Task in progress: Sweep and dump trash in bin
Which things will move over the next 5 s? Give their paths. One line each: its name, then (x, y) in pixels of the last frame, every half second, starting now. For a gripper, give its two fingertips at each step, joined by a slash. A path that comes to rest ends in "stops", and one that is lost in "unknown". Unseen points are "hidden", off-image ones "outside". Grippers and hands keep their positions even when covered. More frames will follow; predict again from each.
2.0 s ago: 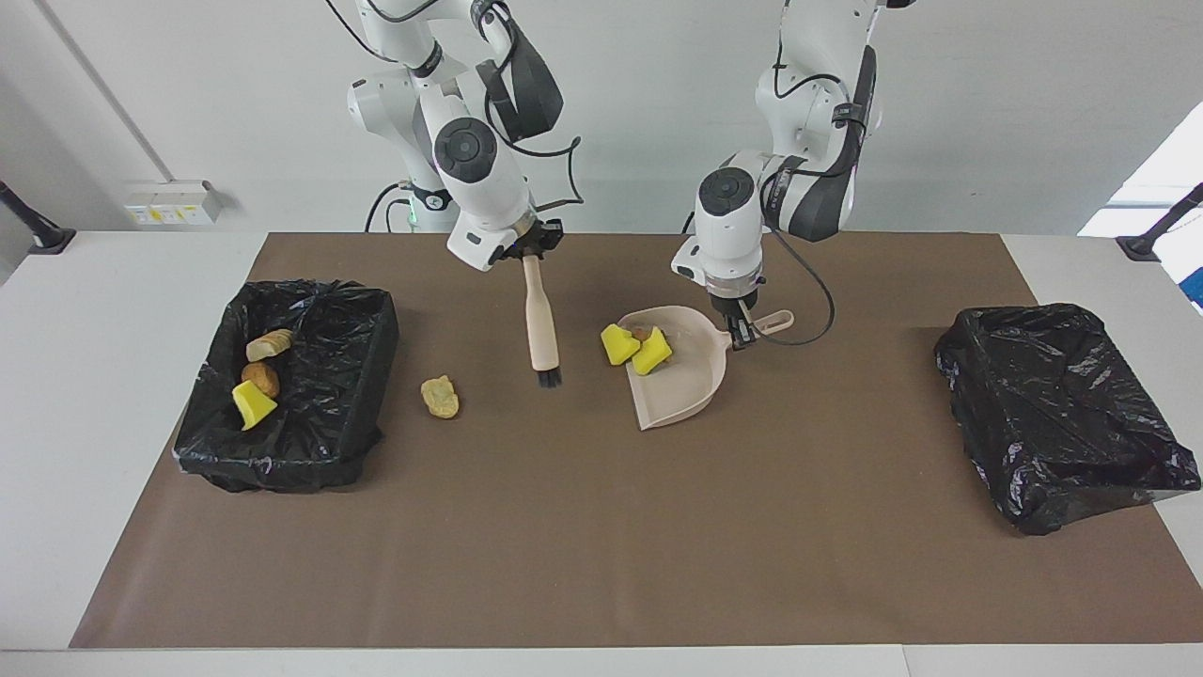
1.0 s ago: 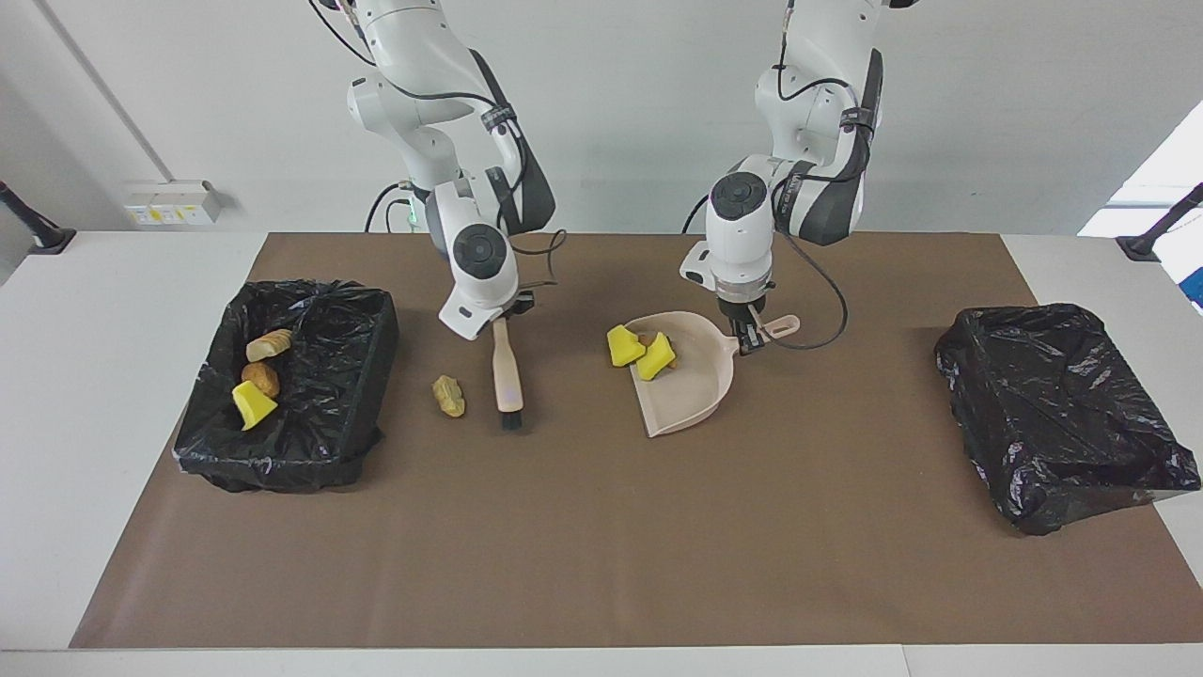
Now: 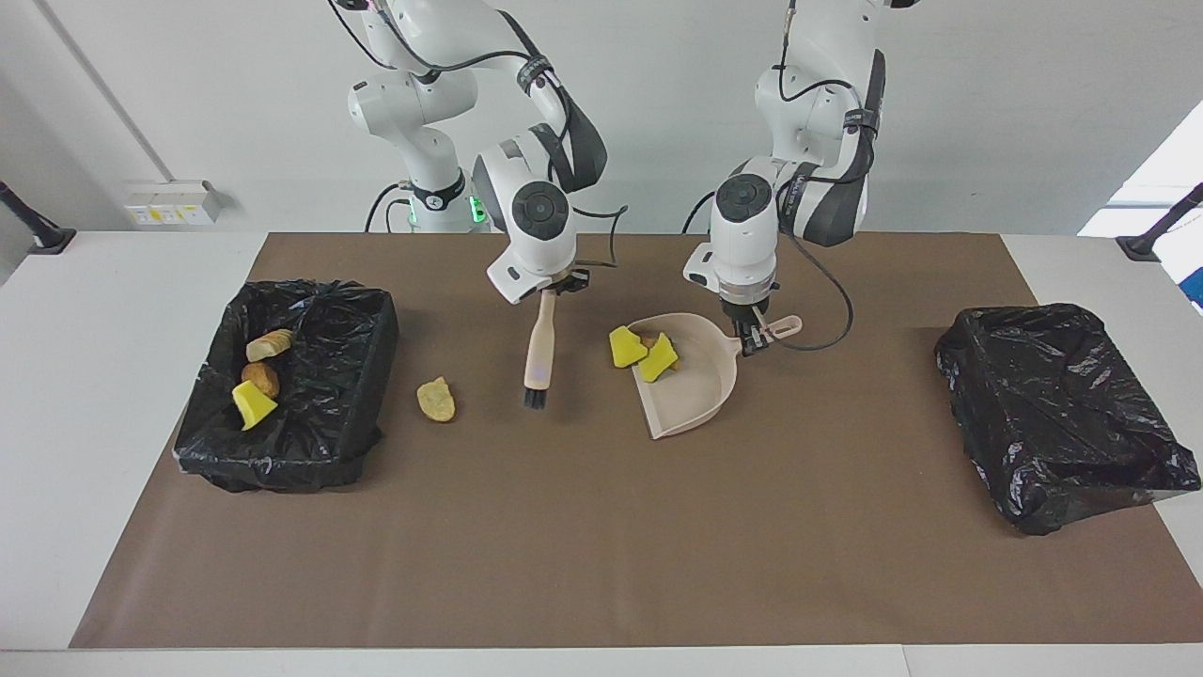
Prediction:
wooden-handled brush: (541, 346) (469, 352) (422, 369) (493, 367) (602, 329) (627, 322) (580, 318) (568, 330) (596, 323) (615, 304) (608, 296)
beige dustpan: (690, 370) (692, 373) (696, 374) (697, 374) (697, 374) (697, 374) (698, 373) (701, 365) (710, 365) (780, 354) (923, 329)
bread piece: (436, 399) (438, 399) (451, 398) (517, 392) (629, 370) (643, 367) (643, 367) (648, 357) (655, 356) (723, 340) (863, 312)
yellow and green sponge piece: (626, 346) (626, 350) (628, 352) (631, 353) (639, 350) (661, 349) (661, 345) (669, 338) (678, 337) (749, 322) (887, 296)
yellow sponge piece: (656, 357) (658, 360) (660, 363) (662, 362) (670, 359) (697, 355) (698, 355) (707, 350) (717, 350) (790, 339) (934, 313)
brown-crusted bread piece: (647, 342) (647, 344) (651, 346) (653, 346) (658, 344) (682, 342) (683, 342) (694, 337) (705, 338) (778, 326) (918, 302)
robot's left gripper: (741, 341)/(748, 354) (743, 341)/(750, 354) (743, 341)/(751, 353) (744, 340)/(752, 352) (744, 338)/(752, 351) (745, 338)/(752, 351) (746, 339)/(753, 351) (754, 342)/(759, 356) (772, 344)/(778, 358) (850, 331)/(859, 345) (979, 314)/(991, 328)
robot's right gripper: (501, 289)/(515, 292) (422, 294)/(436, 296) (404, 310)/(419, 310) (485, 307)/(498, 306) (591, 275)/(604, 271) (632, 260)/(644, 257) (558, 265)/(572, 262) (543, 281)/(556, 278) (595, 267)/(608, 265) (610, 247)/(623, 247) (606, 239)/(618, 238)

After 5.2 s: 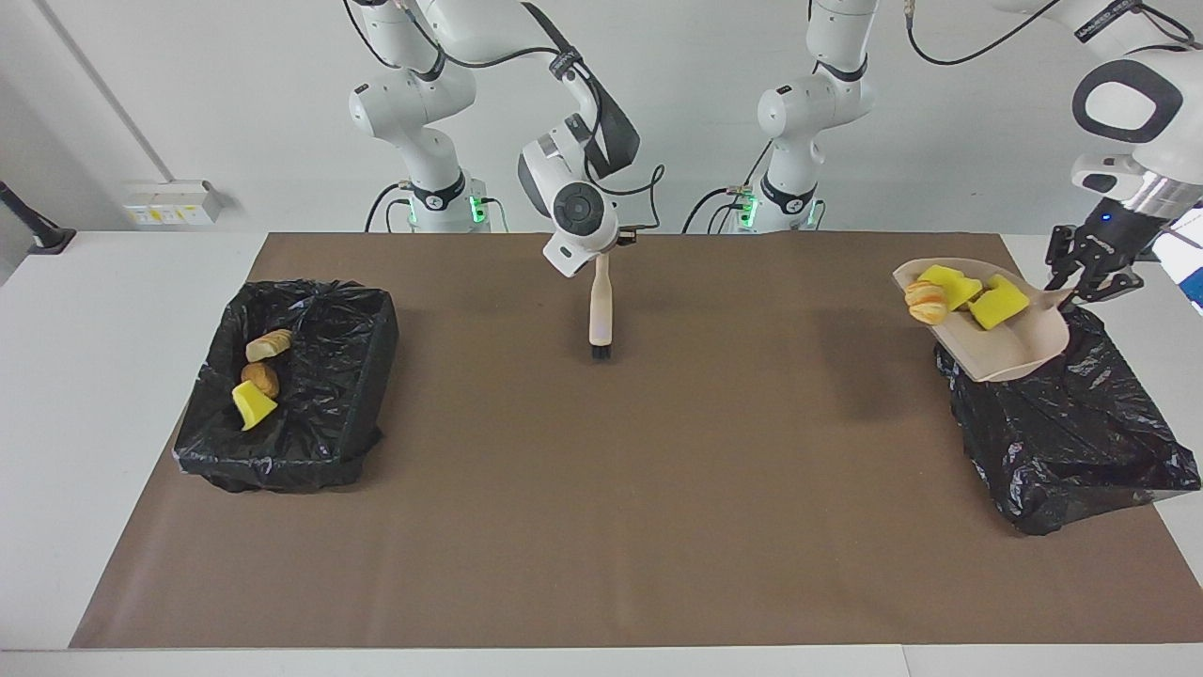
beige dustpan: (989, 318) (1086, 325) (1144, 361) (1162, 364) (1165, 355) (1169, 342) (1140, 357) (1041, 392) (866, 437) (705, 467) (635, 469)
bread piece: (927, 301) (1010, 312) (1039, 351) (1026, 350) stops
yellow and green sponge piece: (949, 286) (1046, 295) (1098, 330) (1089, 346) (1062, 363) stops
yellow sponge piece: (998, 301) (1100, 310) (1155, 342) (1138, 354) (1101, 376) (1103, 399) (1094, 416) stops
brown-crusted bread piece: (981, 292) (1081, 300) (1137, 330) (1121, 338) (1084, 349) (1088, 351) hidden (1088, 385) stops
robot's left gripper: (1047, 297)/(1061, 311) (1191, 295)/(1201, 309) outside outside outside outside outside (1100, 338)/(1120, 353) (882, 366)/(902, 375) (700, 395)/(719, 398) (609, 406)/(627, 407)
robot's right gripper: (598, 243)/(611, 243) (598, 251)/(611, 250) (597, 252)/(609, 252) (591, 262)/(626, 260) (574, 306)/(621, 302) (480, 350)/(536, 350) (356, 320)/(420, 326) (236, 235)/(307, 240) (252, 220)/(322, 224) (255, 201)/(325, 203) (253, 201)/(323, 204)

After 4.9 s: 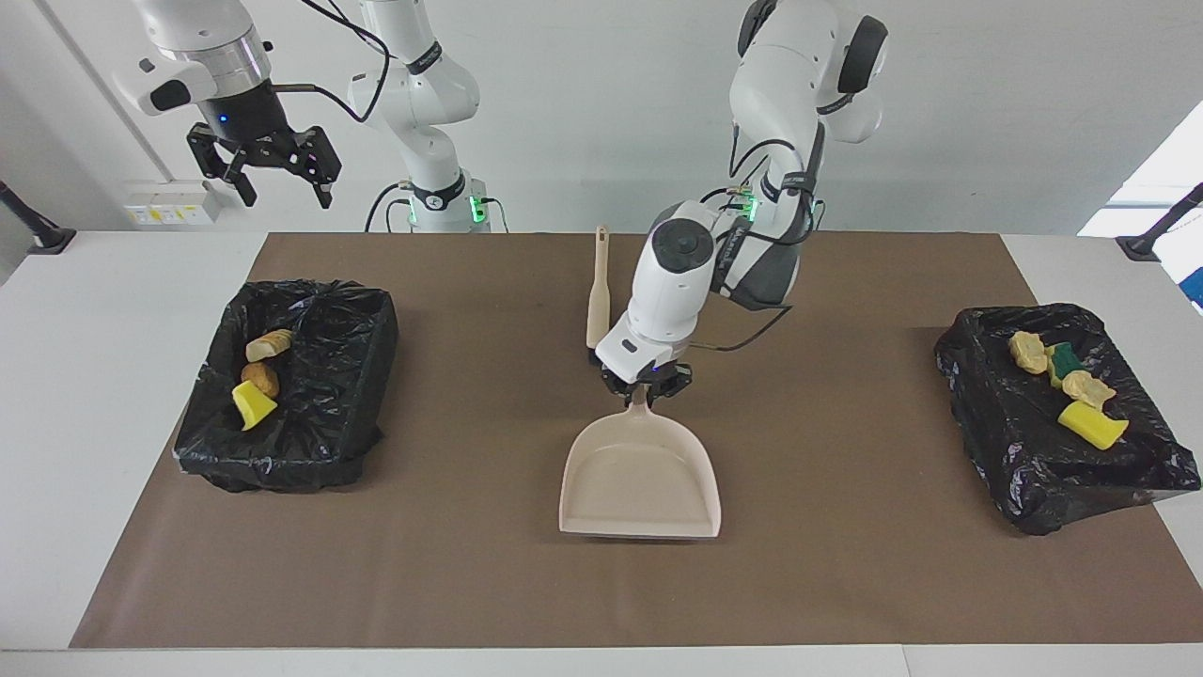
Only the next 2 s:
beige dustpan: (639, 468) (614, 474) stops
robot's left gripper: (621, 404)/(639, 405) (605, 414)/(623, 415) (597, 399)/(650, 403) (739, 347)/(796, 354) (897, 278)/(961, 287)

